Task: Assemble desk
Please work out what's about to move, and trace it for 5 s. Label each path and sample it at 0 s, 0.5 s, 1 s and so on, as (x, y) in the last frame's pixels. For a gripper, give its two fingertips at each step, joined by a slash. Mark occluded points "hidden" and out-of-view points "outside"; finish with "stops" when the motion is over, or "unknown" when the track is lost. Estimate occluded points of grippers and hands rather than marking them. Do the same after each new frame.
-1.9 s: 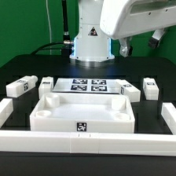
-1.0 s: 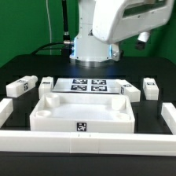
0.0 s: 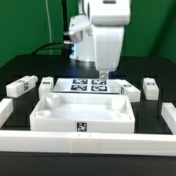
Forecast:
gripper: (103, 78)/(101, 63) (98, 84)/(96, 69) (92, 88)/(92, 73) (85, 90)/(86, 75) (86, 92)/(87, 79) (87, 94)/(88, 80) (90, 96)/(91, 78) (87, 97)/(89, 83) (88, 99)/(90, 91) (97, 108)/(98, 99) (97, 106)/(97, 102)

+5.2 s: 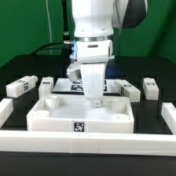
white square tabletop: (81, 114) (81, 114) (99, 119) (115, 121) (118, 121) stops
gripper: (97, 105)/(97, 103) (97, 104)/(97, 104) (108, 108)/(107, 107) (123, 111)/(123, 109) (128, 110)/(128, 109) (127, 113)/(126, 107) (131, 102)/(132, 92) (139, 88)/(143, 81) (135, 88)/(144, 81) (137, 84)/(156, 79) (138, 82)/(163, 80)

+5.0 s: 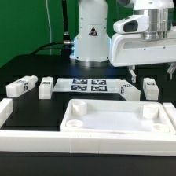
white table leg: (151, 89) (151, 89) (151, 89) (151, 89) (151, 89) (151, 89) (151, 89) (152, 89) (152, 85) (152, 77) (153, 69)
gripper: (138, 82)/(163, 80) (140, 82)/(166, 81) (144, 81)/(170, 80) (142, 79)/(167, 79) (140, 81)/(164, 80) (141, 84)/(165, 83) (142, 87)/(165, 87) (148, 88)/(159, 87) (148, 88)/(159, 87) (148, 69)/(159, 69) (150, 72)/(161, 71)

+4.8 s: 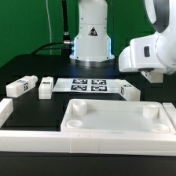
white table leg: (152, 73) (154, 63) (157, 65) (160, 56) (163, 63) (162, 72) (162, 80) (164, 86) (164, 89) (164, 90) (165, 92)
gripper: (149, 70)/(160, 70) (150, 59)/(162, 58) (151, 57)/(164, 56) (153, 45)/(167, 44) (154, 48)/(168, 46) (153, 53)/(168, 51) (149, 58)/(165, 56) (152, 65)/(168, 64) (150, 68)/(165, 66) (154, 70)/(168, 68) (156, 72)/(170, 71)

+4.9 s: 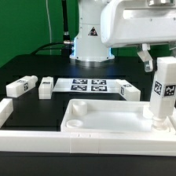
white table leg: (164, 91) (165, 97) (165, 100) (166, 101) (168, 102) stops
gripper: (154, 70)/(169, 69) (156, 75)/(170, 74) (155, 80)/(169, 79) (157, 83)/(170, 81) (148, 83)/outside (152, 73)/outside (152, 78)/outside (157, 80)/outside (158, 80)/outside (158, 81)/outside (156, 82)/outside

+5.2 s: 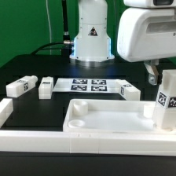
gripper: (160, 83)/outside (165, 83)/outside (164, 82)/outside (160, 81)/outside (160, 81)/(174, 83) (156, 79)/outside (154, 81)/outside (155, 84)/outside (158, 86)/outside (165, 84)/outside (161, 83)/outside

